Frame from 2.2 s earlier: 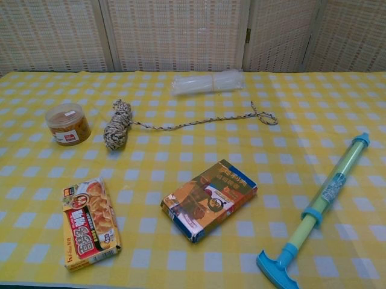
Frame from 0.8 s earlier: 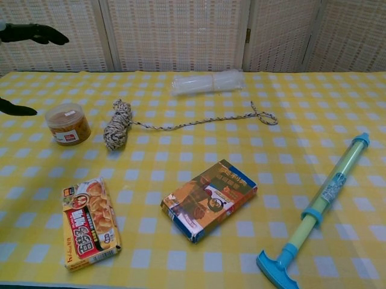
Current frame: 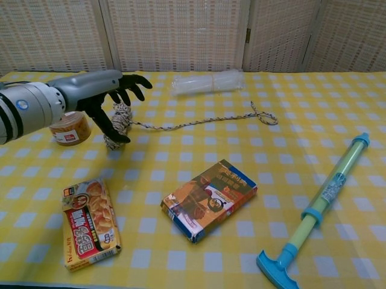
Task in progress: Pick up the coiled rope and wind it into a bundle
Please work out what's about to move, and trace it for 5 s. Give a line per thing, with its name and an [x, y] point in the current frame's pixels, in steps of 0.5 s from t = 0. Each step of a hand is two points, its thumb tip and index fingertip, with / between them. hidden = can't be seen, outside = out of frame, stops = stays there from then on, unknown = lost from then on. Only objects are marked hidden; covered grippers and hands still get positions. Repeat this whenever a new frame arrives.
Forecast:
coiled speckled rope: [128, 123] [128, 123] [128, 123] [128, 124] [129, 127] [131, 128] [136, 127] stops
left robot hand: [130, 141]/[151, 87] [135, 139]/[148, 90] [152, 105]/[144, 93] [138, 102]/[128, 91] [141, 109]/[132, 98] [157, 115]/[151, 101] [145, 123]/[151, 101] [115, 134]/[131, 109] [116, 135]/[128, 117] [119, 134]/[127, 121] [123, 131]/[128, 117]

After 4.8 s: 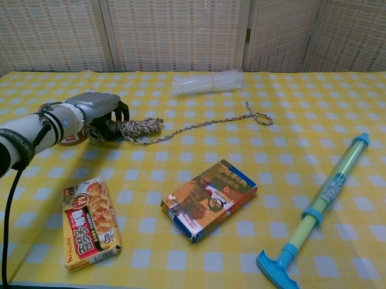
coiled speckled rope: [136, 129] [137, 120] [129, 113] [123, 118] [123, 119] [121, 120] [121, 122] [119, 123] [117, 124] [118, 125] [118, 127]
left robot hand: [121, 135]/[127, 122] [125, 125]/[130, 111] [116, 117]/[125, 102] [109, 122]/[119, 106] [109, 124]/[120, 107] [107, 124]/[118, 108] [108, 126]/[119, 110] [107, 128]/[118, 111] [106, 129]/[117, 112] [106, 131]/[117, 114] [107, 133]/[118, 116]
right robot hand: outside outside outside [314, 113]/[285, 85] [250, 113]/[233, 101] [236, 127]/[224, 117] [229, 132]/[222, 124] [224, 134]/[221, 129] [222, 134]/[220, 131] stops

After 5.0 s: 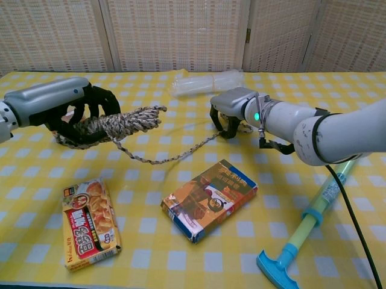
coiled speckled rope: [118, 127] [120, 125] [137, 102] [169, 93] [190, 116] [183, 118] [166, 94] [156, 55] [155, 31] [179, 48] [187, 72]
left robot hand: [107, 133]/[118, 116] [107, 131]/[119, 113] [124, 108]/[134, 87] [156, 100]/[169, 78] [180, 125]/[192, 106] [180, 126]/[184, 110] [171, 96]/[165, 81] [155, 51]/[148, 41] [154, 18]/[148, 8] [176, 46]/[175, 22] [178, 78]/[186, 52]
right robot hand: [220, 133]/[221, 131] [223, 129]/[223, 126] [223, 106]/[224, 103] [224, 71]/[227, 69] [213, 40]/[218, 40] [199, 38]/[204, 37] [198, 59]/[202, 56] [226, 96]/[229, 93] [242, 101]/[246, 99] [229, 72]/[233, 69] [219, 53]/[223, 51]

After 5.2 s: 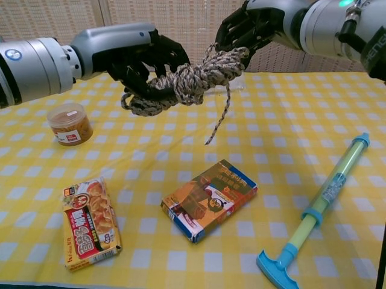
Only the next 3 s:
coiled speckled rope: [187, 83] [170, 95] [164, 96] [161, 82] [149, 53] [134, 40] [120, 39]
left robot hand: [174, 92]/[188, 67] [159, 101]/[172, 80] [156, 101]/[164, 83] [156, 87]/[159, 69] [145, 57]/[142, 38] [134, 41]/[129, 22] [120, 38]/[116, 16]
right robot hand: [216, 48]/[220, 46] [212, 56]/[216, 52] [201, 58]/[205, 54] [189, 62]/[191, 57] [193, 64]/[187, 47] [253, 61]/[239, 10] [369, 71]/[347, 9]

